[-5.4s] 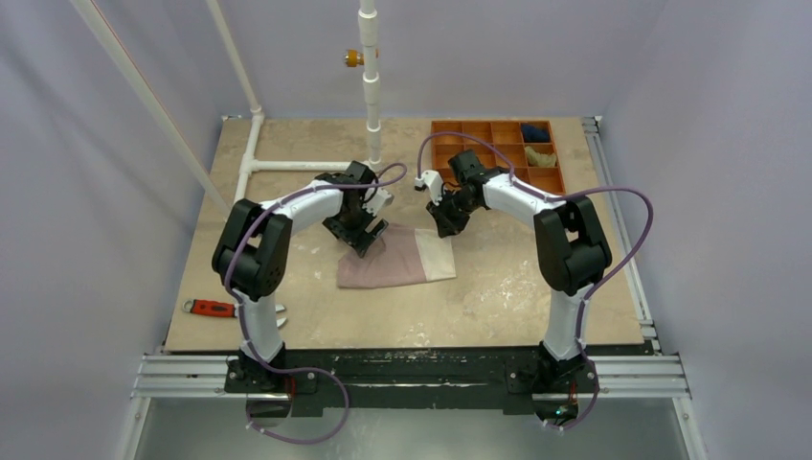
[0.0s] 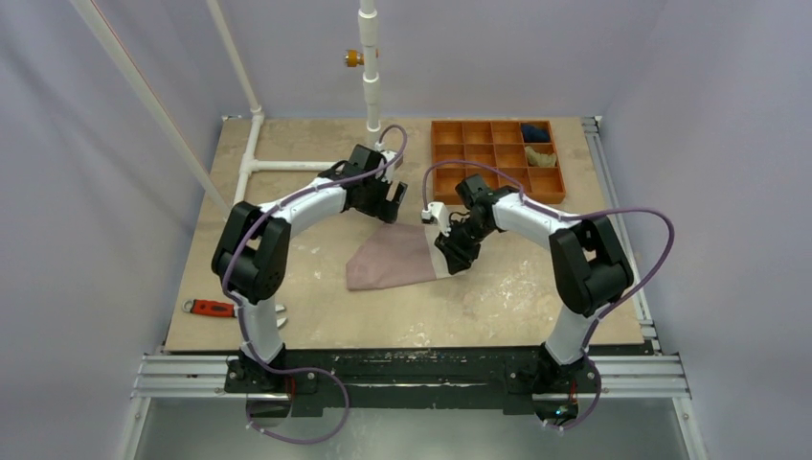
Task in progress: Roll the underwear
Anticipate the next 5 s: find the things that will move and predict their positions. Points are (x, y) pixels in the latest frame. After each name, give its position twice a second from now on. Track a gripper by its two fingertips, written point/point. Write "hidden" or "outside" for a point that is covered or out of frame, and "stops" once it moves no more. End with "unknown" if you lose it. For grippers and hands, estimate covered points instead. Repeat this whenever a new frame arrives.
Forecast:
pink underwear with cream waistband: (402, 257) (405, 258) (407, 258) (410, 259) (412, 260) (415, 261) (418, 262) (420, 263) (423, 264) stops
robot's left gripper: (369, 207)/(395, 218) (348, 226)/(373, 239) (325, 253)/(348, 273) (323, 253)/(345, 276) (322, 241)/(347, 265) (276, 228)/(309, 241) (252, 239)/(286, 242) (255, 234)/(288, 237) (254, 230)/(287, 234) stops
robot's right gripper: (449, 273)/(451, 267) (443, 260)/(445, 252) (437, 259)/(440, 251) (439, 267)/(442, 259) (441, 265)/(444, 257) (392, 265)/(392, 255) (355, 296)/(355, 287) (382, 316)/(380, 308) (454, 328)/(452, 318) (438, 260)/(439, 250) (417, 238)/(422, 230)

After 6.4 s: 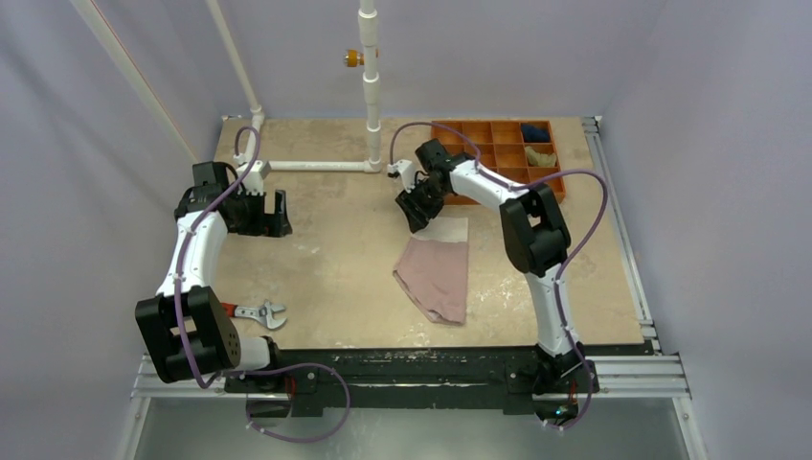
robot's left gripper: (259, 229)/(291, 231) (246, 226)/(281, 229) (235, 227)/(272, 228) (241, 228)/(276, 229) (244, 228)/(278, 229) (242, 226)/(277, 227) (242, 223)/(277, 226) (269, 213)/(300, 224) (312, 236)/(331, 250) (322, 235)/(343, 258) (319, 232)/(341, 254)
robot's right gripper: (410, 231)/(417, 223) (359, 278)/(360, 267) (391, 307)/(389, 287) (447, 320)/(445, 301) (459, 324)/(458, 305) (478, 289)/(478, 269) (472, 264)/(475, 240) (462, 242)/(480, 206) (452, 297)/(461, 264) (447, 324)/(448, 296) (448, 316)/(449, 297)

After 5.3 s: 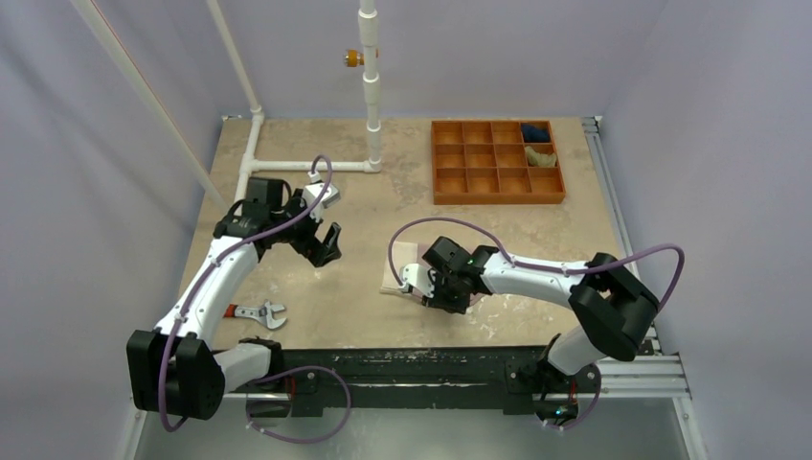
robot's left gripper: (319, 231)/(341, 255) (329, 248)/(346, 278) (375, 268)/(375, 304) (397, 273)/(393, 302) (399, 277)/(394, 297) (396, 285)/(394, 292) (395, 293)/(395, 293) (392, 295)/(392, 295) (386, 289)/(386, 289) (385, 280)/(385, 280) (384, 277)/(384, 277)
robot's right gripper: (449, 310)/(449, 305) (451, 307)/(451, 307) (452, 296)/(452, 296) (455, 295)/(455, 295) (457, 294)/(457, 294) (458, 293)/(458, 293) (460, 295)/(460, 295) (456, 282)/(456, 282) (451, 271)/(451, 271) stops

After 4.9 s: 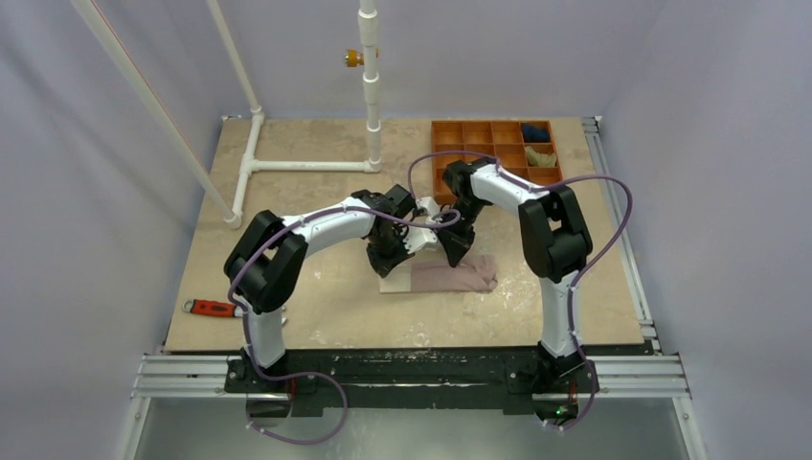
pink underwear with cream waistband: (439, 274) (436, 273) (431, 274) (431, 274) (430, 274) (429, 274) (428, 272) (424, 270) (422, 267) stops
robot's left gripper: (385, 277)/(385, 277) (382, 278)/(382, 278) (376, 280)/(376, 280) (376, 280)/(376, 280) (373, 277)/(375, 281) (366, 258)/(373, 271) (343, 244)/(358, 267) (339, 239)/(357, 264) (333, 237)/(352, 261) (329, 232)/(351, 258) (326, 232)/(348, 257)
robot's right gripper: (451, 266)/(451, 266) (448, 264)/(448, 264) (449, 264)/(450, 260) (450, 257)/(451, 253) (450, 254)/(452, 249) (448, 261)/(449, 256) (440, 270)/(440, 267) (429, 262)/(430, 258) (438, 258)/(441, 250) (455, 278)/(459, 270) (448, 244)/(454, 233)

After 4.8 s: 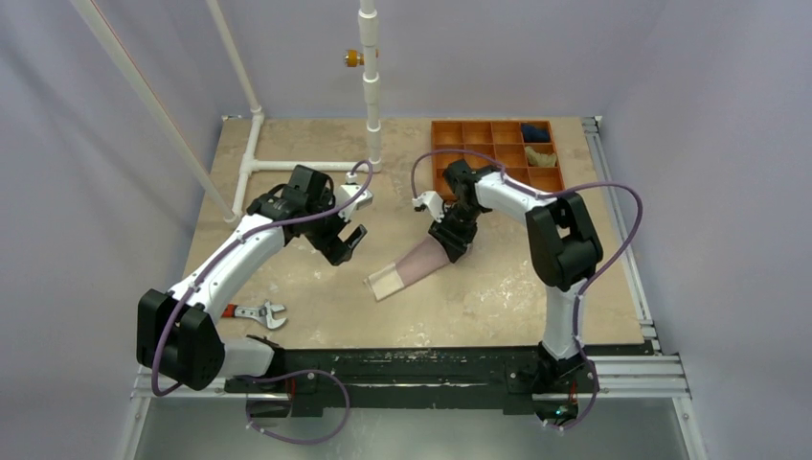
pink underwear with cream waistband: (419, 263) (420, 260) (422, 257) (427, 257) (434, 259) (438, 259) stops
robot's left gripper: (328, 232)/(350, 257) (320, 231)/(344, 254) (307, 227)/(333, 247) (277, 221)/(308, 235) (280, 220)/(310, 233) (278, 219)/(308, 232) (279, 219)/(309, 234) stops
robot's right gripper: (452, 260)/(456, 252) (434, 238)/(440, 222) (395, 279)/(395, 265) (390, 290)/(390, 278) (409, 308)/(408, 296) (437, 316)/(434, 298) (451, 319)/(450, 300) (447, 319)/(447, 301) (451, 324)/(450, 307) (449, 319)/(448, 310) (447, 313)/(447, 312)

